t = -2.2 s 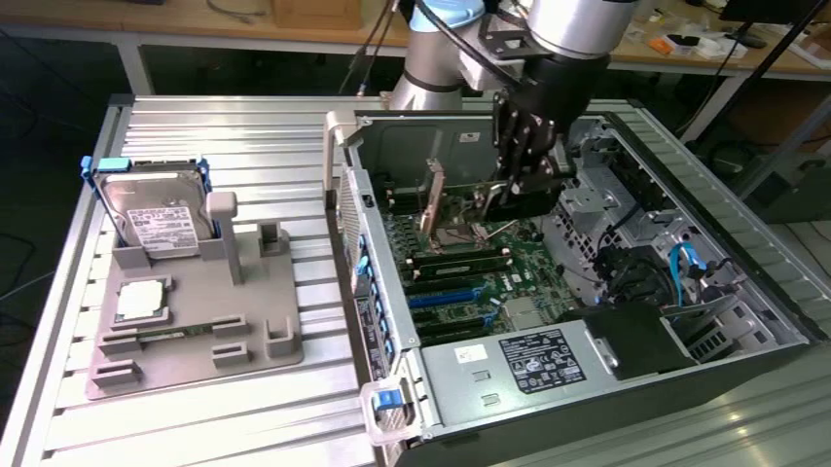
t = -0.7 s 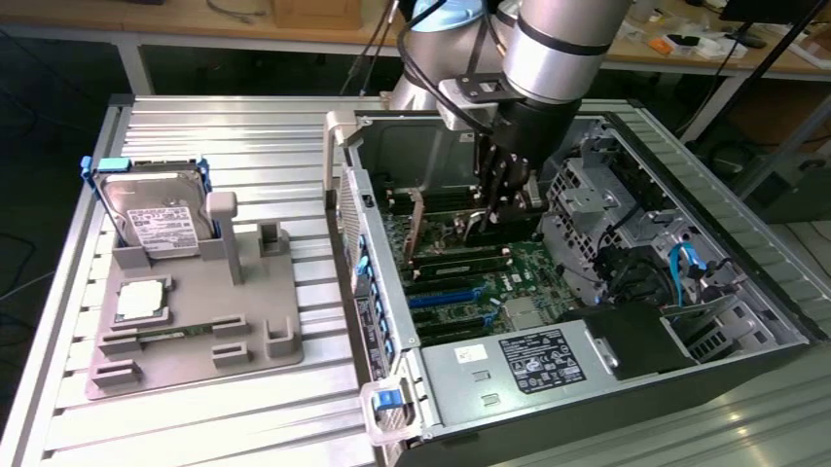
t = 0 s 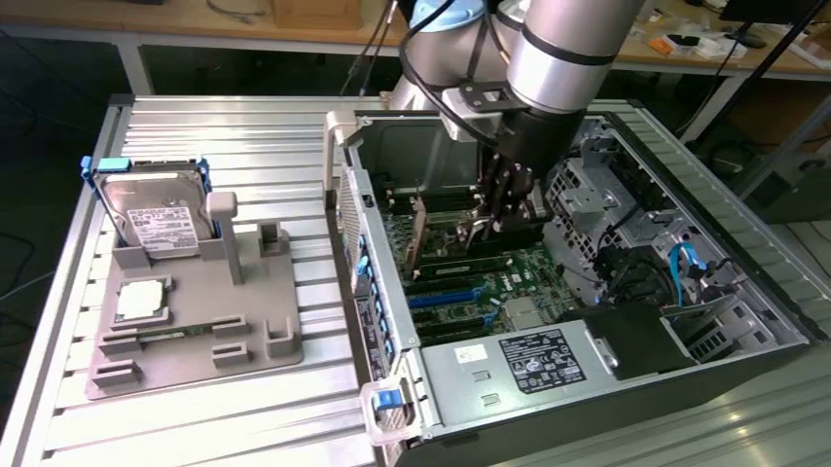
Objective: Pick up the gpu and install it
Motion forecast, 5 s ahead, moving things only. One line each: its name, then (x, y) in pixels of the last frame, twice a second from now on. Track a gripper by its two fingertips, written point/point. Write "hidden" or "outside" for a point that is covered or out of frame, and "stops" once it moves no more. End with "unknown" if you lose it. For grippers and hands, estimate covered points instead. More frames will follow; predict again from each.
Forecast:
graphics card with metal bracket: (479, 239) (478, 245) (476, 251) (472, 255) (467, 259) (463, 262) (463, 264) stops
gripper: (486, 222)/(491, 233) (489, 230)/(494, 242) (483, 235)/(488, 246) (474, 238)/(479, 250) (471, 243)/(476, 254) (471, 249)/(476, 260) (471, 249)/(476, 260) (470, 251)/(475, 262) stops

